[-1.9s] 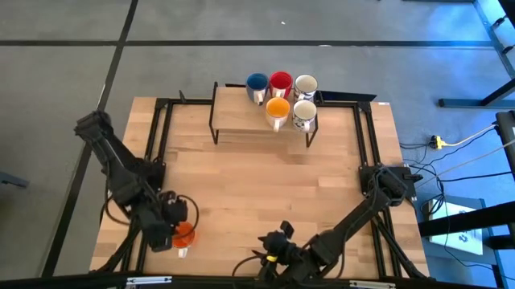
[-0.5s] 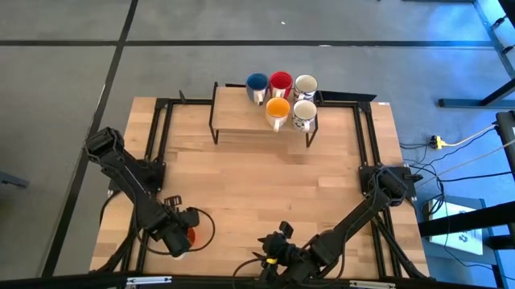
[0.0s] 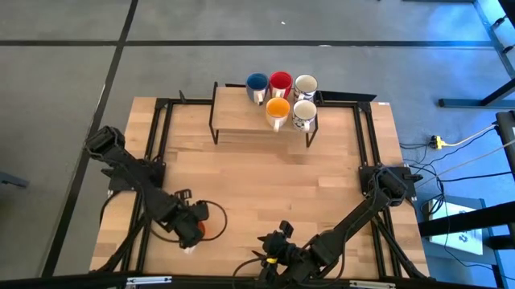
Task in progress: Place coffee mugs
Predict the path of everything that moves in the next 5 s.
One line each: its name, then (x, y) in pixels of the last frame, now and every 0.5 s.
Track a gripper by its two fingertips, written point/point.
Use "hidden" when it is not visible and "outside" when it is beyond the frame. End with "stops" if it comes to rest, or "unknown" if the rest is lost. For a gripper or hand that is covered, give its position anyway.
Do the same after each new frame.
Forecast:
white mug with orange interior: (193, 234) (212, 211) (220, 200) stops
robot's left gripper: (194, 221)/(194, 221) (211, 200)/(211, 200) (220, 187)/(220, 188) (220, 190)/(220, 192) (217, 185)/(217, 191) (185, 187)/(184, 194) (176, 189)/(174, 196) (185, 185)/(184, 192) (215, 190)/(215, 200) (219, 184)/(221, 193) (219, 187)/(221, 195)
robot's right gripper: (252, 251)/(258, 239) (252, 250)/(258, 239) (253, 248)/(259, 237) (254, 247)/(260, 237) (251, 246)/(257, 235) (226, 224)/(232, 213) (211, 184)/(218, 174) (211, 187)/(217, 177) (251, 212)/(256, 199) (292, 228)/(299, 216) (303, 239)/(310, 230)

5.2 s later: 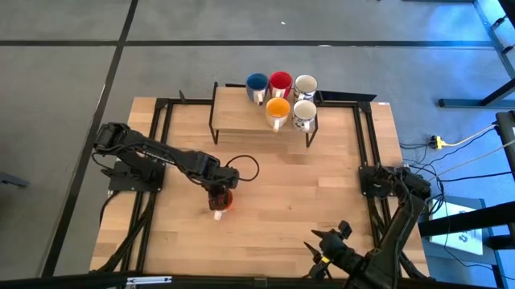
white mug with orange interior: (220, 201) (229, 171) (237, 141) (245, 116) (250, 112) (252, 114) stops
robot's left gripper: (221, 190)/(221, 193) (226, 176)/(226, 176) (232, 129)/(232, 129) (240, 107)/(241, 107) (244, 103)/(245, 103) (248, 105)/(248, 105) (249, 102)/(250, 104) (249, 99)/(253, 104) (256, 94)/(258, 101) (237, 130)/(237, 137) (212, 141)/(212, 147)
robot's right gripper: (304, 241)/(311, 231) (304, 241)/(311, 231) (305, 245)/(312, 235) (306, 244)/(313, 236) (306, 244)/(314, 236) (306, 245)/(314, 236) (306, 245)/(314, 236) (306, 245)/(314, 236) (304, 243)/(312, 234) (293, 211)/(297, 205) (264, 193)/(264, 192)

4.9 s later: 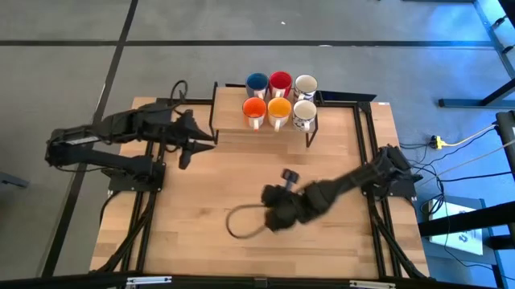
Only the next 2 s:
robot's left gripper: (216, 139)/(216, 146) (209, 146)/(209, 152) (210, 140)/(210, 147) (221, 155)/(219, 161) (219, 161)/(217, 167)
robot's right gripper: (271, 195)/(271, 194) (261, 184)/(261, 184) (293, 169)/(293, 169) (316, 167)/(316, 167) (328, 169)/(328, 169)

